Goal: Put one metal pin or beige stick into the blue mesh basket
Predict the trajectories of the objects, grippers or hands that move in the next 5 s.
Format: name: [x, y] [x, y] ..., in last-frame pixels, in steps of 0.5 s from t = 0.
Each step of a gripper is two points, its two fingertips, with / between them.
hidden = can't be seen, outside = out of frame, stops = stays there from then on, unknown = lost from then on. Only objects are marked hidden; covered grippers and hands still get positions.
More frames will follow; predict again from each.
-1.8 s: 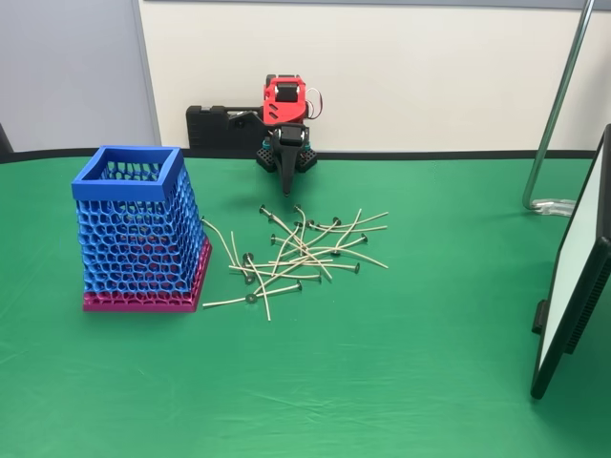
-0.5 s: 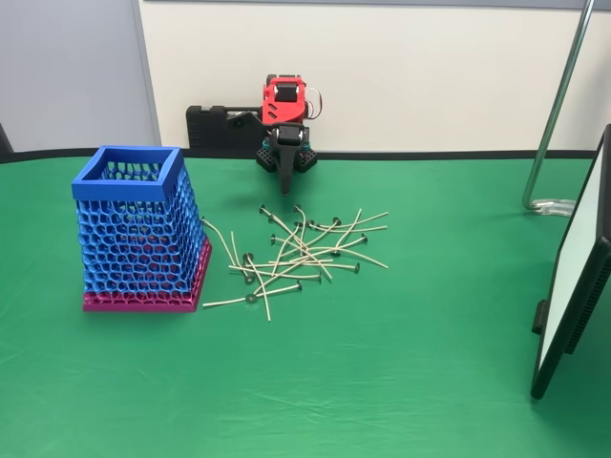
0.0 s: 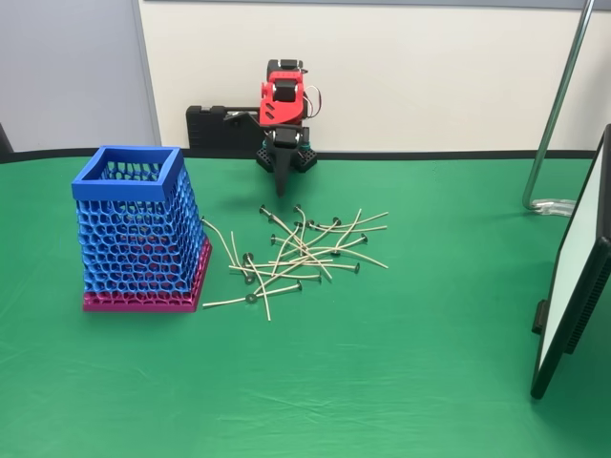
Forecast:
gripper: [280, 197]/[280, 197] [283, 179]/[283, 179] [292, 179]/[292, 179] [294, 185]/[294, 185] [295, 186]/[295, 186] [291, 190]/[298, 194] [291, 196]/[303, 201] [291, 201]/[303, 206] [291, 204]/[303, 210] [290, 207]/[299, 211] [289, 207]/[289, 207]

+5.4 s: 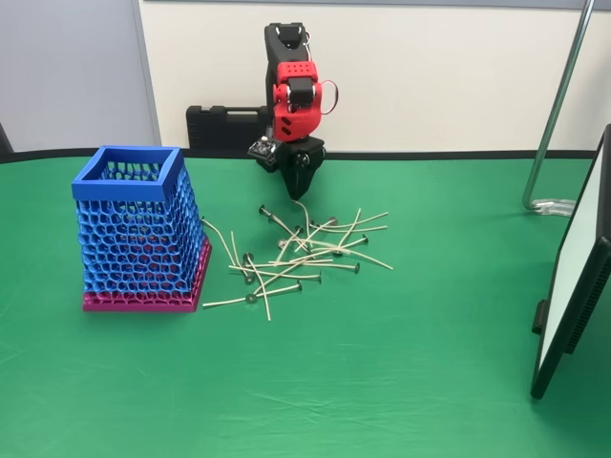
beige wick with metal tab: [306, 220] [315, 194] [281, 125] [225, 47] [167, 26] [126, 65] [96, 96] [91, 99] [74, 244] [66, 339] [65, 339]
beige wick with metal tab: [308, 236] [317, 243] [331, 270] stops
beige wick with metal tab: [314, 235] [327, 240] [327, 253] stops
beige wick with metal tab: [285, 246] [296, 255] stops
gripper: [296, 201]/[296, 201] [305, 186]/[305, 186] [295, 151]/[295, 151] [238, 82]/[238, 82] [170, 54]/[170, 54] [125, 97]/[125, 97] [144, 138]/[144, 138] [135, 133]/[135, 133] [125, 126]/[120, 108] [124, 117]/[119, 96] [156, 99]/[156, 99]

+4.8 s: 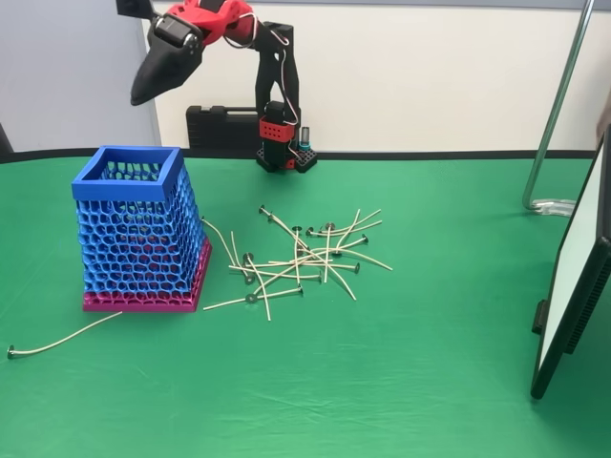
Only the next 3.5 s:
gripper: [132, 100]/[132, 100] [207, 104]/[207, 104] [276, 120]/[276, 120] [294, 153]/[294, 153] [297, 192]/[297, 192] [291, 195]/[291, 195] [285, 195]/[285, 195] [285, 196]/[285, 196]

